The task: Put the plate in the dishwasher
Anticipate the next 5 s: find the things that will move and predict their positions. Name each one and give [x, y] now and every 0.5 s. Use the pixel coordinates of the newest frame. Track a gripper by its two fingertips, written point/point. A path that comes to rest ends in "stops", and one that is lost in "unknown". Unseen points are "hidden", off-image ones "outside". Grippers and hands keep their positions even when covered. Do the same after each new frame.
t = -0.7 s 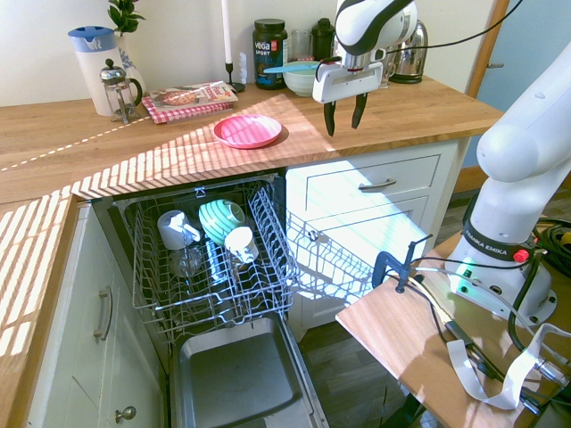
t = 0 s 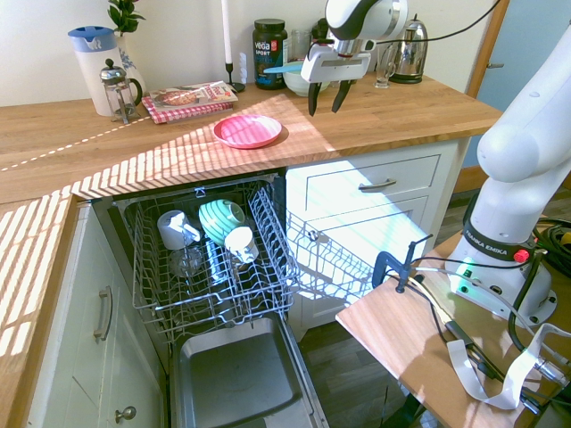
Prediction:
pink plate: [247, 131] [247, 131] [247, 131] [244, 132] [241, 133] [248, 128] [242, 123] [206, 140] [181, 214] [179, 246] [180, 266]
robot gripper: [311, 115]/[334, 111] [283, 120]/[302, 117] [258, 125]/[275, 121] [261, 128]/[274, 123] [264, 131]/[273, 124] [267, 119]/[271, 114] [250, 101]/[252, 98] [207, 111]/[209, 109] [171, 191]/[173, 188] [164, 229]/[166, 226] [162, 254]/[165, 249]

